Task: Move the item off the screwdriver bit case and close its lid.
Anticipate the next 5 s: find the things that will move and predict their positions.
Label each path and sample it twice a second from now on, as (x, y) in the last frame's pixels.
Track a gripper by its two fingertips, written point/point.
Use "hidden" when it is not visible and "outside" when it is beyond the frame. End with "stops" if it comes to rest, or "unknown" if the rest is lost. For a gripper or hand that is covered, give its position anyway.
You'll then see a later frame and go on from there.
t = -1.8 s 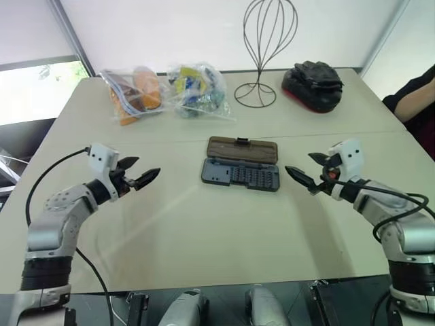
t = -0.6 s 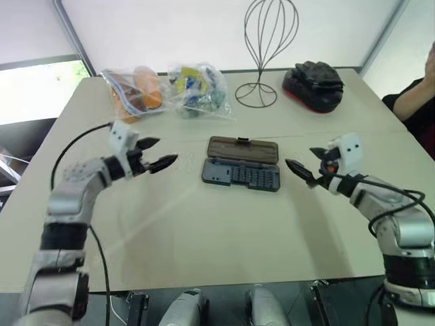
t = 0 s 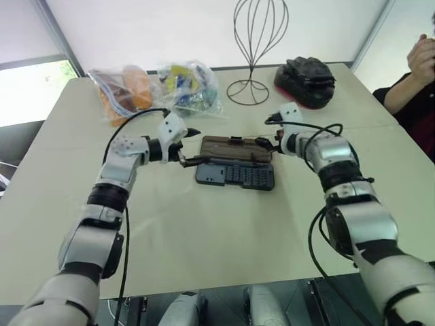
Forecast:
screwdriver bit case with smoky lid: (235, 163) (239, 169) (245, 173) (238, 185) (229, 198) (228, 202) (230, 203) stops
left gripper: (201, 132)/(211, 159) (189, 131)/(204, 153) (181, 135)/(199, 155) (182, 149)/(198, 171) (182, 158)/(197, 181) (180, 156)/(196, 177) (188, 191)/(195, 200) (201, 222)/(201, 224) (209, 223)/(209, 226) (210, 218)/(210, 221) (208, 217)/(208, 219)
right gripper: (269, 118)/(255, 140) (263, 124)/(257, 145) (268, 126)/(266, 147) (264, 135)/(263, 157) (257, 143)/(255, 166) (264, 142)/(255, 164) (278, 129)/(259, 153) (280, 126)/(258, 150) (265, 140)/(251, 164) (252, 152)/(245, 175) (246, 163)/(246, 182)

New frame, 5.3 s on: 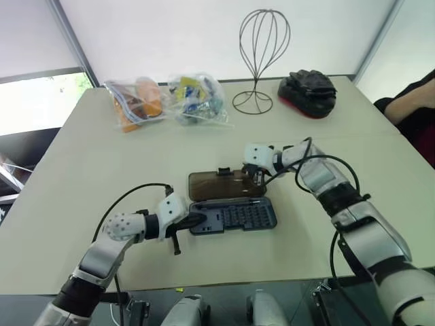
screwdriver bit case with smoky lid: (231, 202) (231, 200) (230, 200) (229, 201) (227, 203) (225, 197) (219, 187) (214, 182) (214, 183) (219, 185) (235, 181)
left gripper: (207, 216)/(207, 219) (205, 213)/(205, 215) (207, 213)/(207, 216) (209, 213)/(209, 216) (209, 215)/(209, 217) (208, 214)/(208, 216) (207, 202)/(207, 205) (189, 164)/(190, 166) (173, 134)/(174, 137) (194, 159)/(194, 162) (196, 157)/(196, 159)
right gripper: (243, 169)/(247, 185) (254, 157)/(257, 177) (251, 150)/(251, 170) (246, 150)/(242, 175) (247, 157)/(244, 176) (248, 158)/(246, 167) (251, 155)/(250, 159) (251, 155)/(252, 158) (249, 153)/(250, 157) (255, 148)/(254, 155) (283, 128)/(270, 154)

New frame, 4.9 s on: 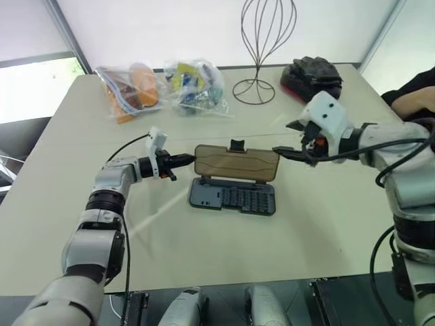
screwdriver bit case with smoky lid: (235, 180) (236, 184) (235, 184) (234, 186) (230, 189) (226, 193) (223, 183) (228, 185) stops
left gripper: (195, 157)/(195, 159) (198, 157)/(198, 160) (206, 188)/(206, 191) (212, 199)/(212, 202) (209, 198)/(209, 201) (207, 198)/(207, 200) (205, 198)/(205, 201) (206, 201)/(206, 204) (203, 190)/(203, 193) (203, 191)/(203, 194) (204, 194)/(204, 196)
right gripper: (285, 126)/(273, 149) (273, 140)/(260, 170) (279, 134)/(261, 155) (269, 140)/(254, 160) (262, 150)/(254, 169) (254, 160)/(254, 178) (248, 152)/(249, 156) (243, 154)/(253, 173) (250, 141)/(259, 156) (256, 129)/(245, 153) (248, 143)/(245, 166)

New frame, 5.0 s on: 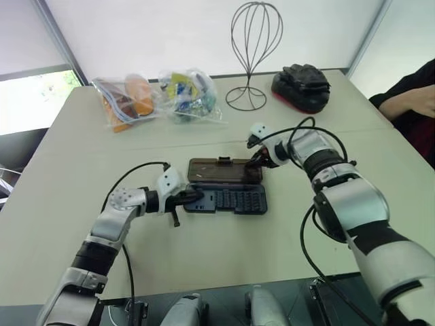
screwdriver bit case with smoky lid: (226, 186) (217, 189) (216, 179) (216, 176) (217, 176) (219, 176) (221, 175) (224, 192) (226, 191) (222, 192) (217, 193)
left gripper: (204, 194)/(204, 196) (203, 198)/(203, 200) (203, 198)/(203, 201) (205, 190)/(205, 192) (167, 126)/(168, 129) (179, 148)/(180, 150) (191, 156)/(192, 159) (198, 198)/(197, 200) (224, 147)/(224, 149) (219, 166)/(218, 169) (211, 176)/(209, 178)
right gripper: (248, 143)/(245, 166) (245, 160)/(245, 172) (241, 148)/(242, 153) (242, 143)/(244, 147) (243, 143)/(245, 146) (252, 133)/(248, 149) (264, 121)/(251, 153) (278, 119)/(259, 148) (228, 214)/(227, 217) (224, 213)/(224, 215) (221, 206)/(222, 209)

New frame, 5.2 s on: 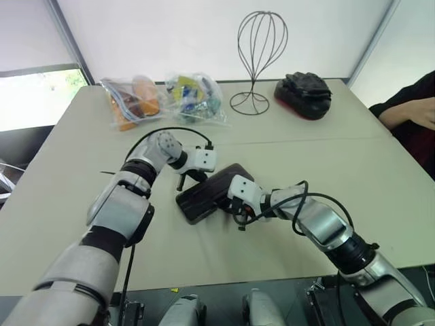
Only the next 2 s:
screwdriver bit case with smoky lid: (215, 194) (222, 195) (227, 194) stops
left gripper: (207, 179)/(205, 181) (214, 180)/(212, 182) (220, 178)/(218, 180) (220, 173)/(218, 175) (221, 168)/(219, 170)
right gripper: (220, 204)/(221, 206) (231, 208)/(231, 210) (242, 211)/(242, 214) (243, 210)/(243, 212) (241, 207)/(241, 210)

